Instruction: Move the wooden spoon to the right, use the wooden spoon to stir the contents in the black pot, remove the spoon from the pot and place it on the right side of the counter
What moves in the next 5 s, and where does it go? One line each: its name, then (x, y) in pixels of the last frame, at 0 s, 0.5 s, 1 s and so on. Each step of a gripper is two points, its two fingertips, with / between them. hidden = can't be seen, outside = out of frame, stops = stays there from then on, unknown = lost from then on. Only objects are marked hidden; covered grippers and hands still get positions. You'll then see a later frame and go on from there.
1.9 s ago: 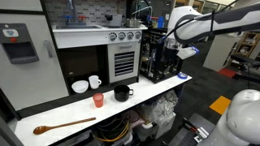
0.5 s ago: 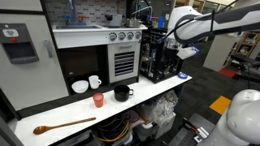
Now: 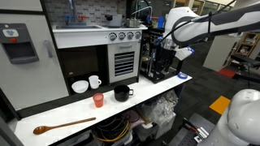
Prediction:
gripper: (165, 71)/(158, 76) (147, 71)/(144, 78) (126, 75)/(125, 83) (109, 80)/(109, 88) (95, 86)/(97, 95) (88, 93)/(89, 103) (88, 94)/(89, 103) (88, 94)/(88, 104) (84, 101)/(84, 111) (77, 111)/(77, 122) (72, 115)/(72, 127)

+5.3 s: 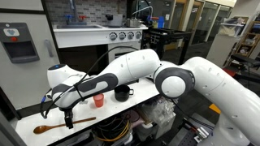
wooden spoon: (65, 125) (65, 125) (65, 125) (65, 125) (65, 125) (63, 127) (63, 126) (66, 123) (72, 121) (78, 121) (85, 119)
gripper: (71, 115)/(72, 127) (72, 115)/(72, 126) (72, 115)/(73, 126) (73, 117)/(74, 128) (74, 119)/(75, 128) (74, 122)/(75, 126) (75, 122)/(75, 123) (78, 117)/(78, 118) (82, 116)/(83, 118) (88, 116)/(88, 118) (94, 115)/(95, 116)

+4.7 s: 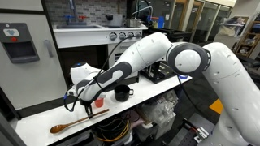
wooden spoon: (80, 121) (88, 119) (95, 115) (100, 113) (101, 113) stops
gripper: (90, 116)/(90, 117) (97, 114)/(97, 116) (104, 111)/(104, 112) (108, 109)/(108, 111) (110, 107)/(110, 109) (108, 104)/(111, 110) (102, 101)/(107, 109) stops

